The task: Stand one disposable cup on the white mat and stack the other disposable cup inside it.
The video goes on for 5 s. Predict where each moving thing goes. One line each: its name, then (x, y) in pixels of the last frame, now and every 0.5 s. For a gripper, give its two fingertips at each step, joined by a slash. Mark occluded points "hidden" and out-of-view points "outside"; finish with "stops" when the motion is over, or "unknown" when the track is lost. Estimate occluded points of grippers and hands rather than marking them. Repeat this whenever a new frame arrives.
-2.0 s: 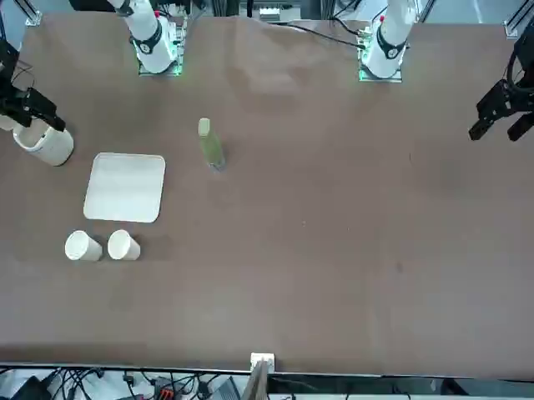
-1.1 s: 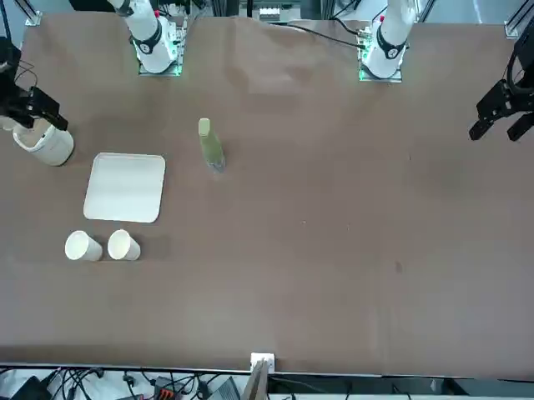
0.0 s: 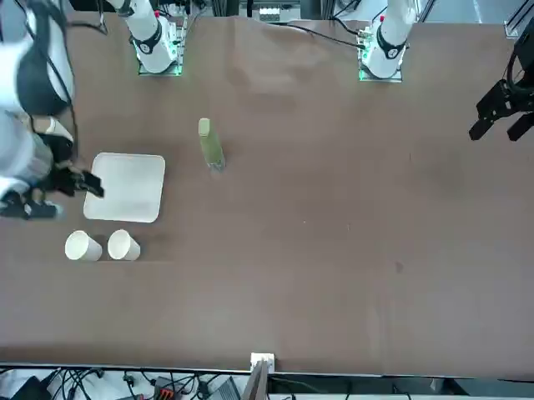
white disposable cup: (124, 245) (124, 245) (124, 245) (124, 245) (124, 245) (123, 246) (119, 246) (106, 229) (87, 198) (88, 174) (97, 167)
left gripper: (102, 196)/(72, 194) (128, 218)/(102, 219) (132, 228)/(108, 228) (134, 237)/(113, 237) (137, 243)/(118, 243) (136, 245)/(124, 245) (131, 245)/(124, 245) (117, 228)/(110, 227) (98, 197)/(91, 196) (99, 174)/(93, 173) (107, 166)/(100, 165)

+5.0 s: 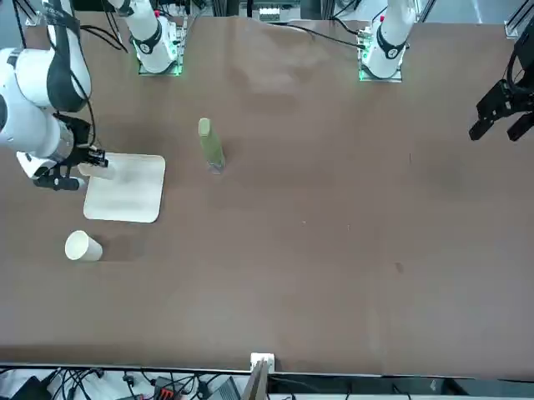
white disposable cup: (97, 167) (105, 168) (108, 171) stops
left gripper: (107, 166)/(100, 165) (113, 167)/(107, 166) (117, 170)/(110, 169) (121, 173)/(114, 172) (125, 175)/(117, 175) (123, 177)/(108, 176) (99, 175)/(74, 174) (75, 194)/(44, 194) (66, 220)/(35, 221) (75, 236)/(45, 237) (87, 251)/(59, 252)

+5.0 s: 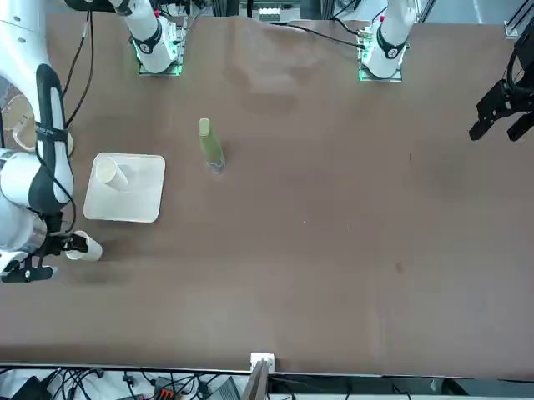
white disposable cup: (83, 246) (83, 246) (83, 248) (74, 246) (67, 235) (64, 194) (84, 166) (94, 161) (93, 162) (98, 166) (104, 170)
left gripper: (87, 251)/(59, 252) (101, 251)/(78, 251) (101, 246)/(93, 246) (89, 244)/(81, 244) (79, 233)/(71, 233) (77, 195)/(68, 194) (95, 163)/(88, 162) (106, 159)/(98, 158) (104, 160)/(97, 159) (106, 162)/(98, 161) (97, 156)/(85, 155)

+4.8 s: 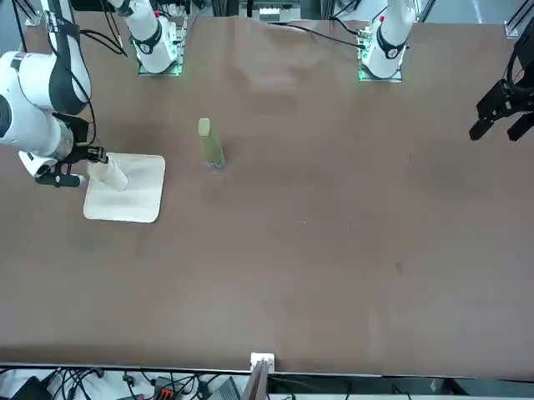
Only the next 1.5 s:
left gripper: (107, 162)/(98, 162) (88, 150)/(71, 149) (69, 137)/(43, 136) (50, 125)/(16, 123)

